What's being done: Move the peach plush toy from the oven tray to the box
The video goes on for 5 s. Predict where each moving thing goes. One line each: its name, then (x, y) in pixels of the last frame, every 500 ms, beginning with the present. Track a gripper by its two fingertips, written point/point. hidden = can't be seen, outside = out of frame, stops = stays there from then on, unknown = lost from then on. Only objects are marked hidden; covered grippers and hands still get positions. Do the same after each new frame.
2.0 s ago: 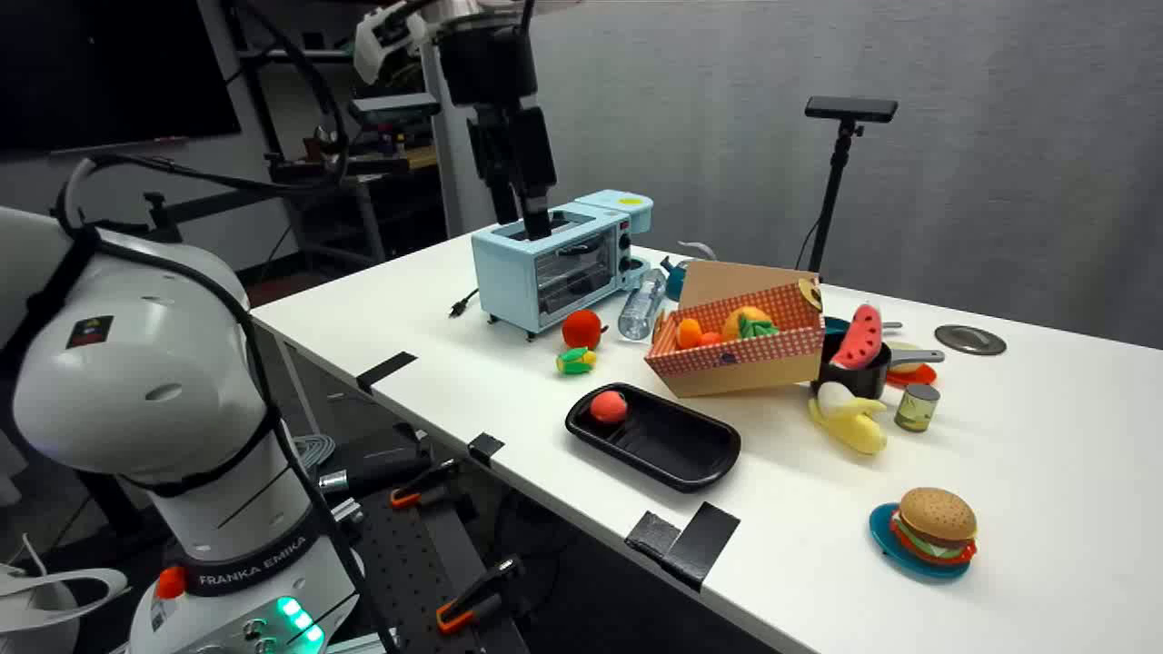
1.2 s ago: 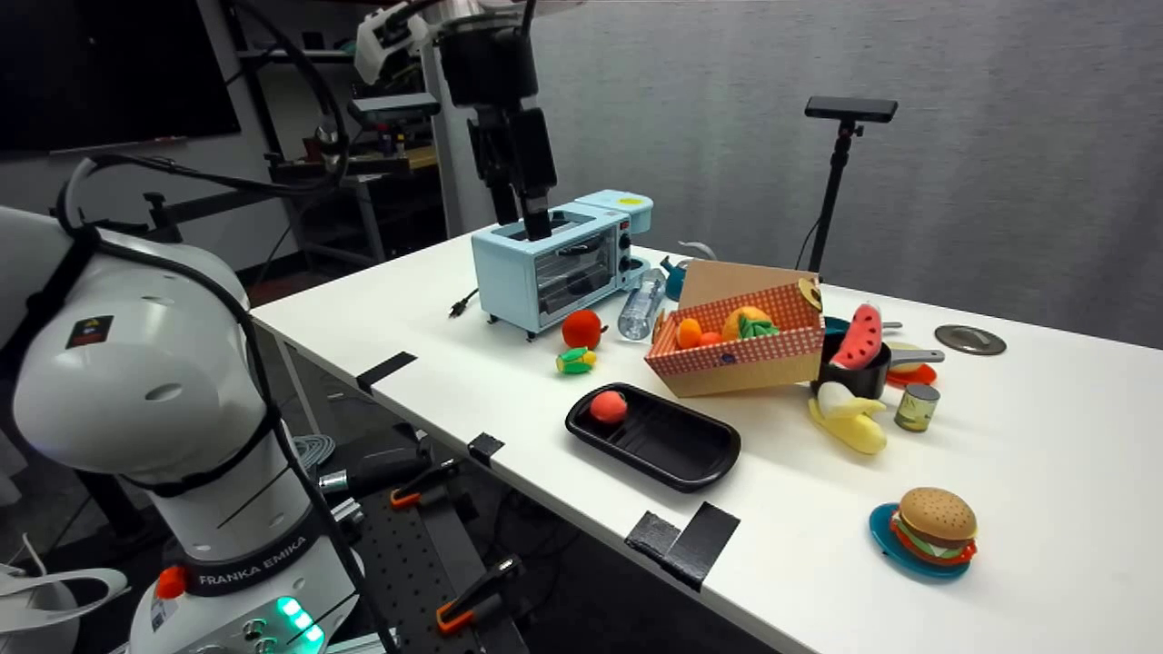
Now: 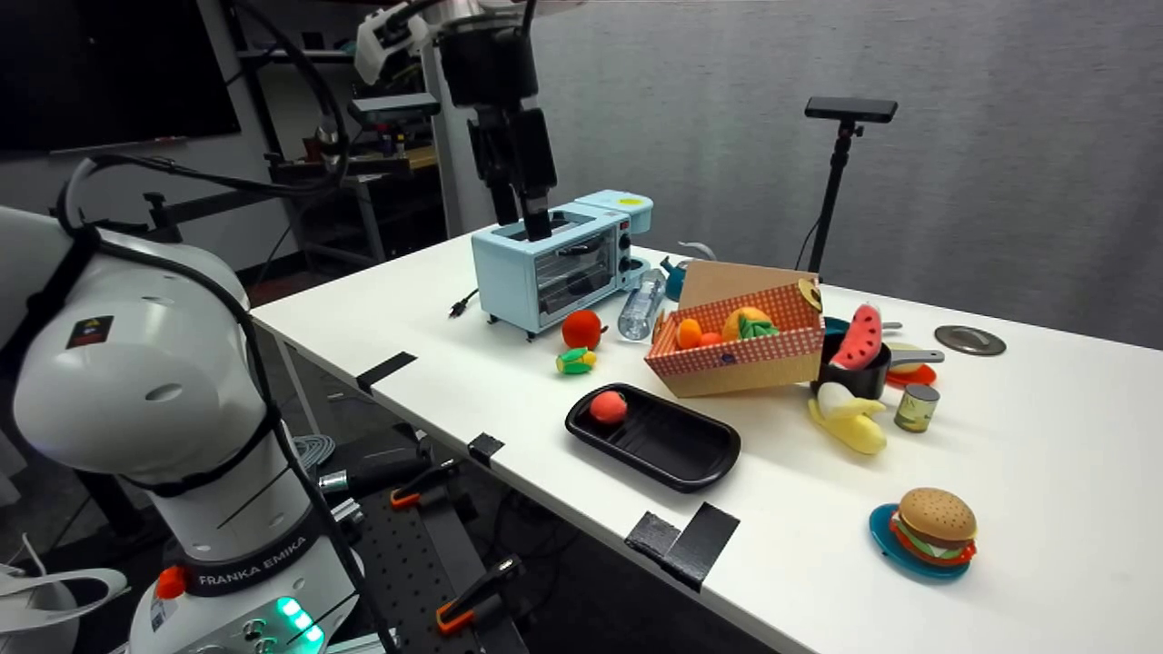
gripper: (541, 236)/(512, 224) (541, 238)/(512, 226) (538, 244)/(508, 232) (513, 256)/(483, 244) (507, 258)/(474, 247) (526, 275)/(488, 263) (584, 337)/(536, 323) (591, 338)/(539, 331) (571, 315)/(519, 318) (586, 340)/(538, 337) (600, 355)/(551, 349)

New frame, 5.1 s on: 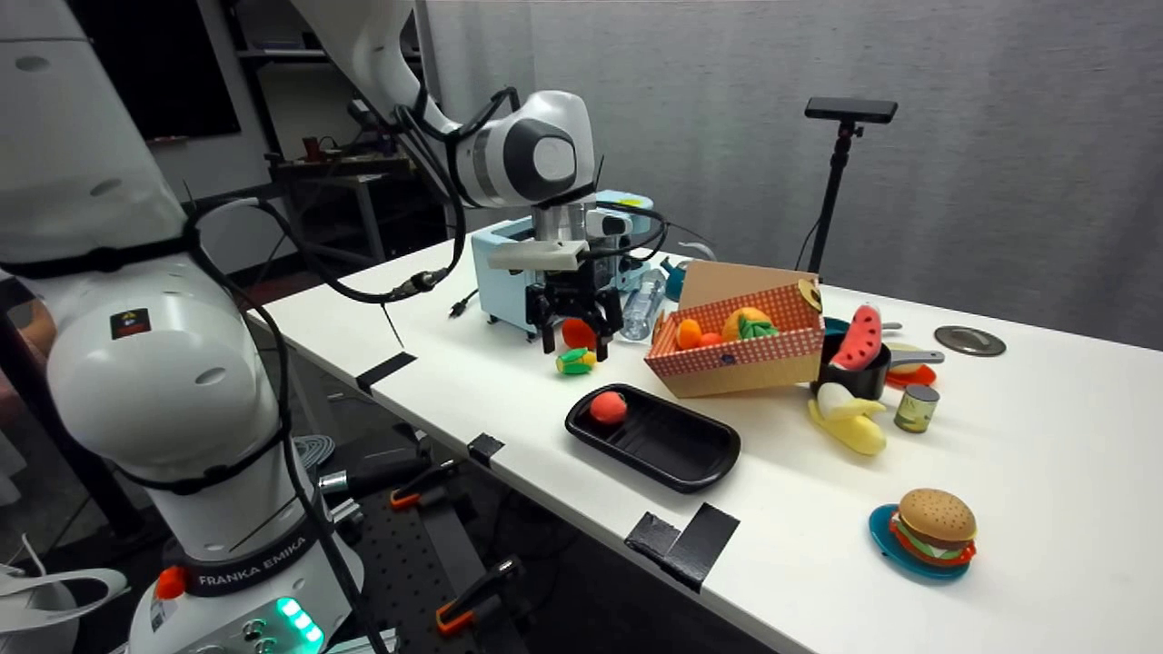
gripper: (601, 358)/(553, 352) (599, 407)/(552, 396) (606, 422)/(558, 410) (639, 377)/(589, 371) (645, 399)/(594, 389) (640, 430)/(590, 416) (637, 433)/(587, 420) (636, 418)/(586, 407) (618, 405)/(569, 396) (616, 407)/(569, 398) (608, 402)/(587, 398)

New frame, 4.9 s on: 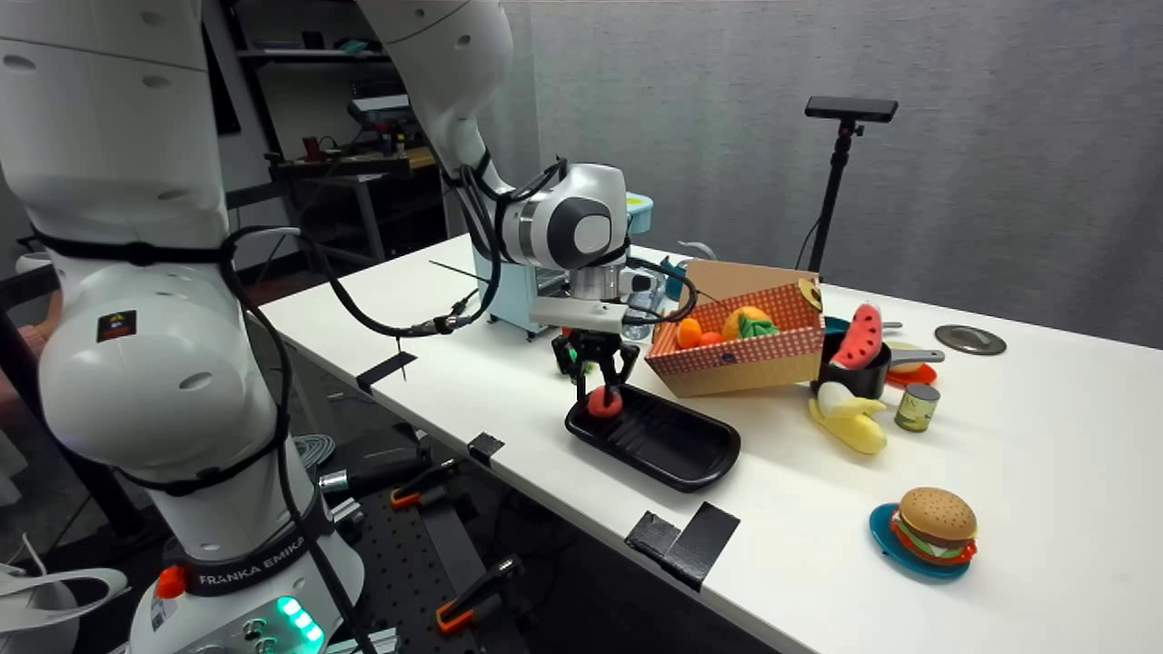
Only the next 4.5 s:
peach plush toy: (603, 403) (614, 382) (624, 361) (636, 350) (649, 345) (660, 342) (663, 345) stops
gripper: (608, 403)/(582, 399) (609, 397)/(604, 396) (620, 371)/(615, 370) (640, 330)/(636, 330) (652, 324)/(648, 324) (657, 342)/(653, 342) (661, 344)/(656, 344) (674, 344)/(642, 342) (681, 341)/(634, 338) (680, 337)/(633, 334)

